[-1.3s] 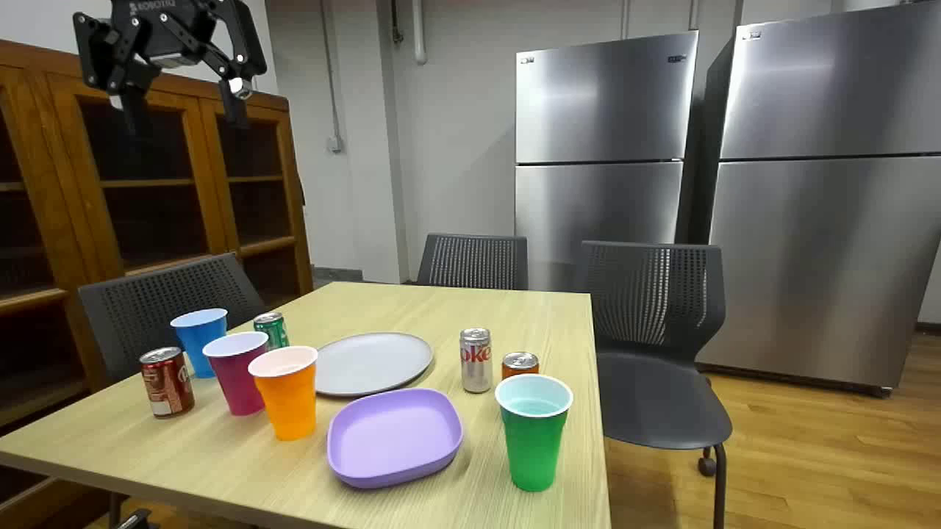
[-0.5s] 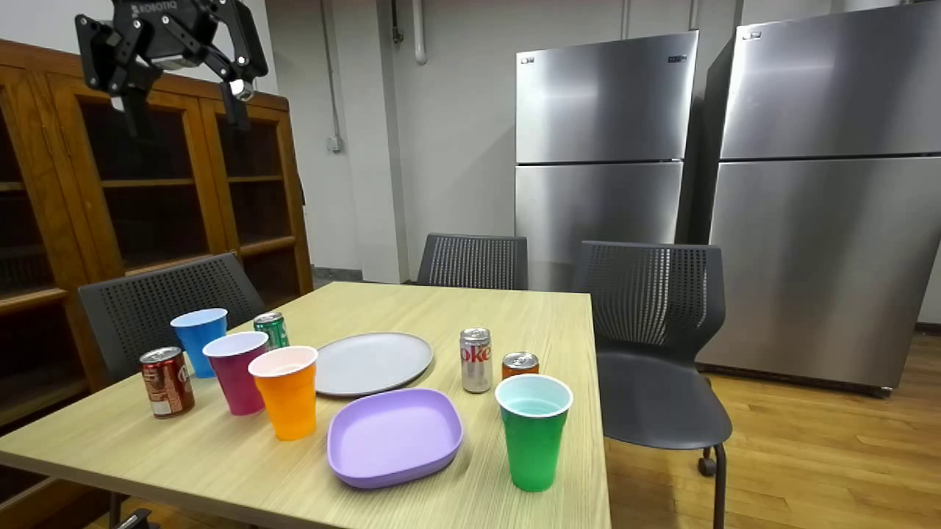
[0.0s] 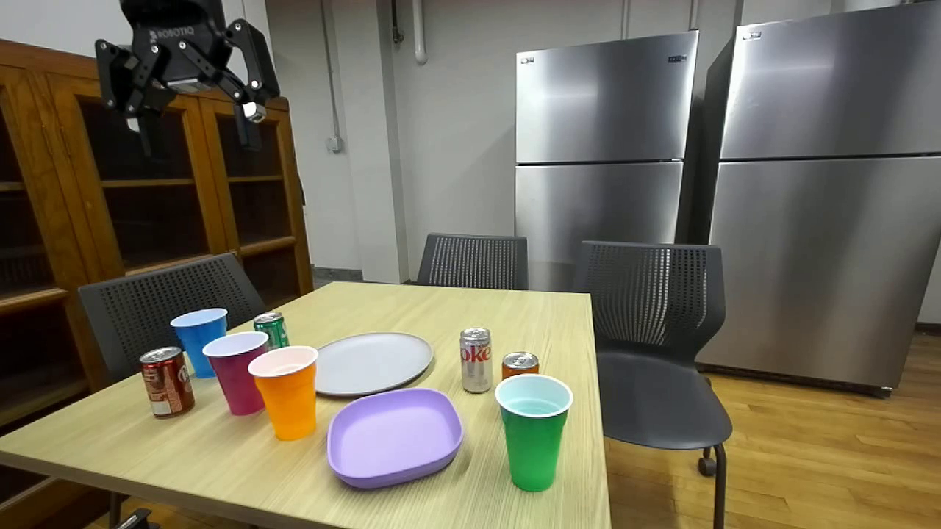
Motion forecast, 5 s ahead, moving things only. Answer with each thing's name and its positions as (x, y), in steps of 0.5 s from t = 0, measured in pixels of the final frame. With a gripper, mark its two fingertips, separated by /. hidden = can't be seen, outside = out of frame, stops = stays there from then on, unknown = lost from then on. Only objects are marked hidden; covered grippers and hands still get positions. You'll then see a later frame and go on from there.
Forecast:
orange plastic cup: (287, 392) (287, 392) (287, 392) (287, 392) (287, 392) (287, 392) (287, 392) (287, 390) (284, 386) (282, 377) (294, 346)
gripper: (254, 150)/(166, 160) (295, 200)/(217, 212) (312, 240)/(239, 252) (312, 243)/(239, 255) (324, 275)/(258, 284) (333, 317)/(273, 325) (338, 349)/(282, 354) (341, 369)/(297, 371) (324, 376)/(312, 376) (297, 375)/(293, 375) (286, 345)/(283, 345)

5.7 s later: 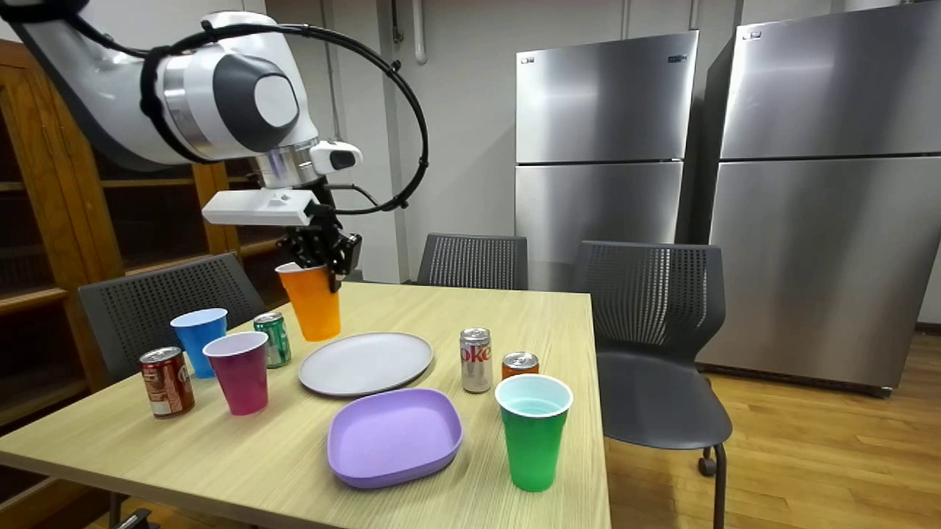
orange plastic cup: (312, 300) (348, 288) (366, 296) (372, 310) (372, 318) stops
gripper: (337, 291)/(334, 291) (371, 280)/(368, 280) (385, 289)/(383, 289) (391, 303)/(388, 303) (390, 312)/(388, 312) (395, 311)/(383, 311) (405, 297)/(374, 297) (410, 268)/(373, 268) (417, 264)/(377, 263) (432, 285)/(388, 282) (456, 309)/(410, 303)

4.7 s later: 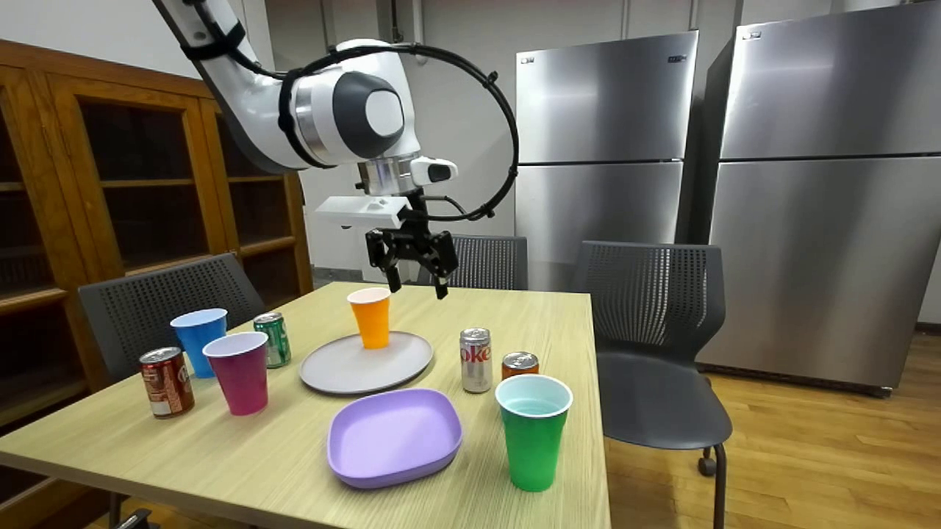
green plastic cup: (534, 431) (534, 431) (534, 431) (534, 431) (534, 431) (534, 431) (534, 431) (534, 431) (528, 426) (522, 420) (489, 386)
gripper: (442, 296)/(397, 291) (467, 326)/(419, 317) (486, 362)/(436, 347) (500, 379)/(451, 358) (514, 382)/(465, 359) (524, 377)/(477, 357) (524, 385)/(478, 365) (522, 391)/(480, 374) (516, 392)/(502, 385) (508, 387)/(505, 386) (469, 370)/(466, 370)

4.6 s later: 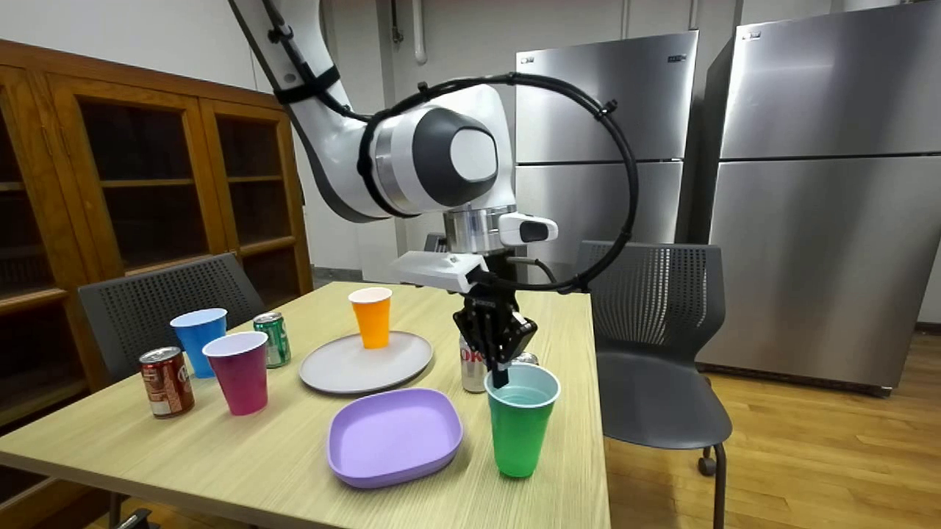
green plastic cup: (520, 419) (481, 378) (442, 337) (405, 298) (399, 291) (400, 299) (404, 311) (407, 323) stops
gripper: (501, 386)/(499, 385) (462, 363)/(459, 362) (414, 311)/(411, 311) (383, 276)/(381, 276) (379, 272)/(377, 272) (382, 287)/(380, 287) (388, 304)/(386, 304) (391, 307)/(389, 307) (400, 304)/(383, 307) (415, 282)/(377, 290) (434, 267)/(393, 274)

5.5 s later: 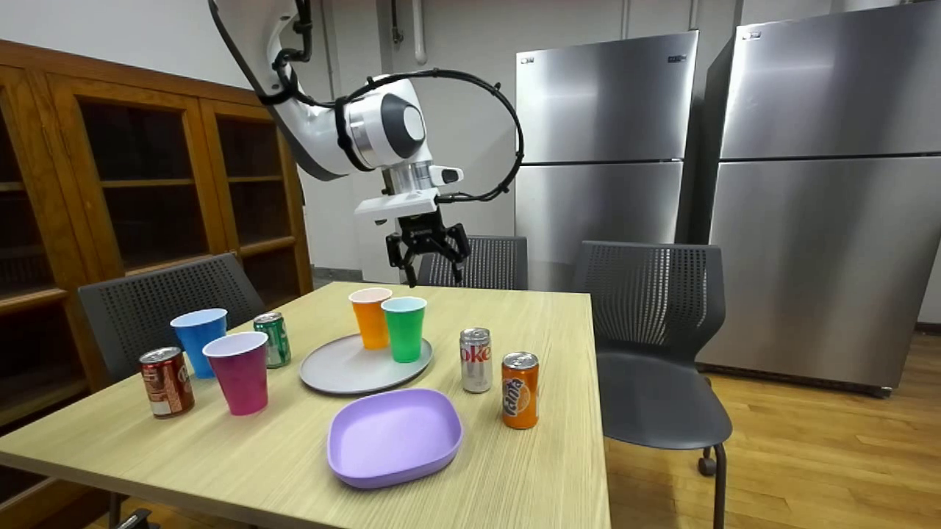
silver Diet Coke can: (476, 360) (476, 360) (476, 360) (476, 360) (475, 360) (474, 359) (461, 357) (443, 356) (424, 354) (411, 362) (398, 372)
gripper: (458, 282)/(416, 287) (474, 304)/(430, 306) (485, 322)/(441, 321) (489, 333)/(445, 331) (491, 339)/(448, 335) (488, 345)/(458, 342) (488, 343)/(460, 340) (478, 329)/(449, 326) (443, 335)/(412, 331) (418, 350)/(385, 346) (410, 356)/(378, 352)

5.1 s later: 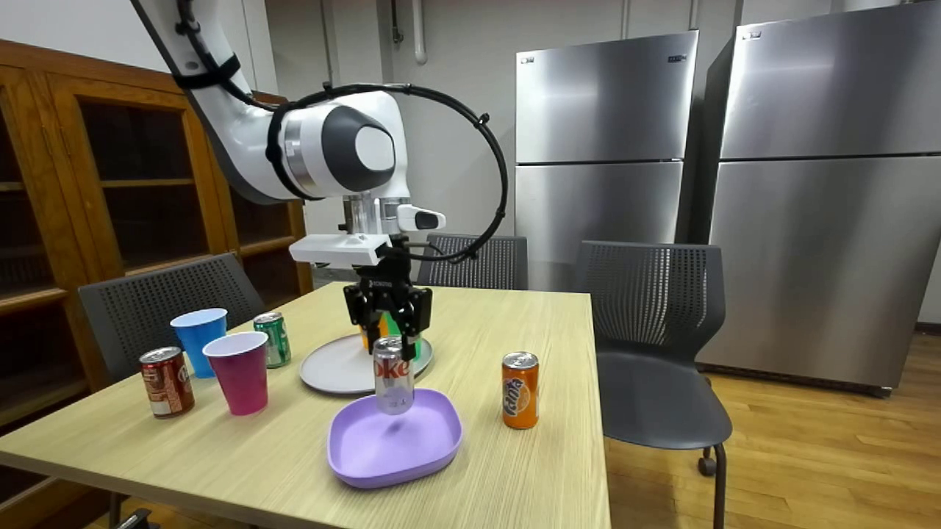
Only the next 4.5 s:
silver Diet Coke can: (394, 375) (399, 379) (407, 381) (411, 384) stops
gripper: (409, 358)/(377, 354) (414, 362)/(383, 357) (421, 364)/(391, 360) (428, 367)/(398, 363) (442, 357)/(397, 351) (473, 337)/(427, 331) (516, 335)/(468, 327) (544, 344)/(496, 332) (552, 356)/(504, 342) (544, 366)/(499, 352)

